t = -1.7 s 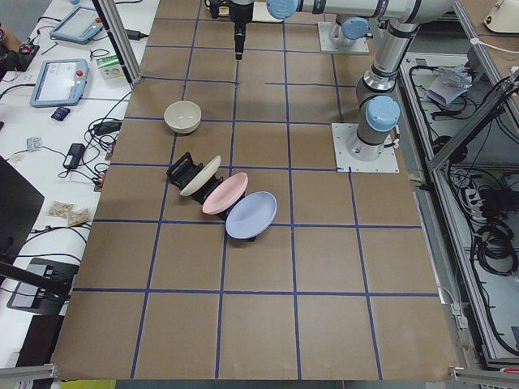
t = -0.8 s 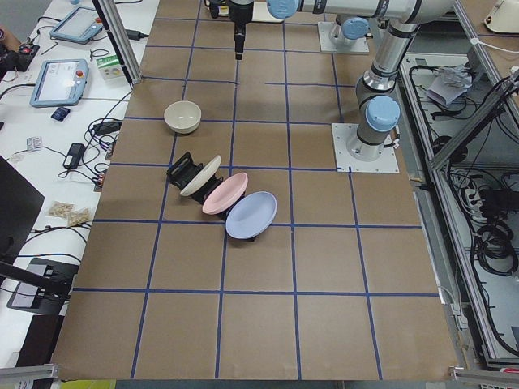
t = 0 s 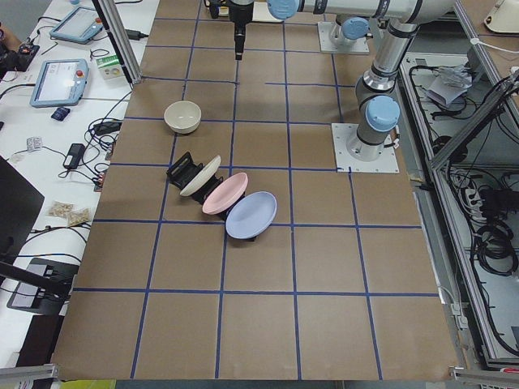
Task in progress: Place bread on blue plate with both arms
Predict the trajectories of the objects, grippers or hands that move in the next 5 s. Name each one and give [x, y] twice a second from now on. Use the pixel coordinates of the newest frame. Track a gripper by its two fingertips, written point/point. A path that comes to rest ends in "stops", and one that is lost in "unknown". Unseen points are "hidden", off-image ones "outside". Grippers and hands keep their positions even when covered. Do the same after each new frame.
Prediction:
right gripper: [238, 60]/[239, 56] [249, 98]/[253, 92] [259, 136]/[267, 129] [272, 172]/[282, 165] [285, 202]/[293, 196] [286, 220]/[295, 213] [279, 230]/[288, 222] [277, 233]/[284, 226] [279, 230]/[283, 226] [287, 227]/[291, 223] [297, 216]/[301, 211]

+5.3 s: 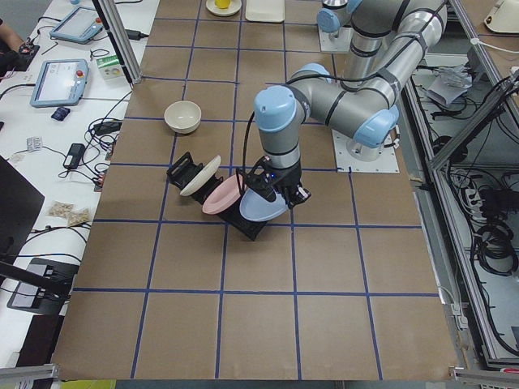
blue plate: [265, 202] [245, 146] [225, 91] [221, 77] [222, 76] [223, 76] [224, 79] stops
yellow ridged bread: hidden hidden hidden hidden hidden hidden [249, 1] [242, 13] [230, 36] [228, 49] [228, 61]
right gripper: [305, 199]/[309, 195] [276, 151]/[280, 147] [248, 102]/[251, 99] [241, 90]/[244, 87] [241, 89]/[245, 87] [242, 89]/[245, 87] [234, 89]/[240, 85] [230, 80]/[236, 75] [230, 63]/[232, 58] [232, 59]/[233, 54] [235, 58]/[235, 53]
left gripper: outside outside outside outside outside outside outside outside [227, 42]/[227, 36] [227, 52]/[227, 46] [227, 64]/[226, 58]

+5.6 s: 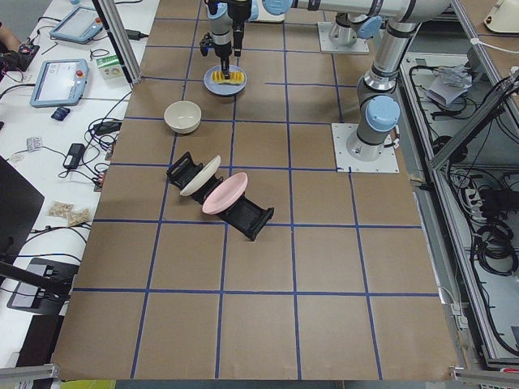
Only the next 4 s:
left gripper: [226, 79]/[225, 72] [224, 61]/[223, 55] [222, 43]/[221, 37] [219, 25]/[219, 19] outside outside outside outside outside

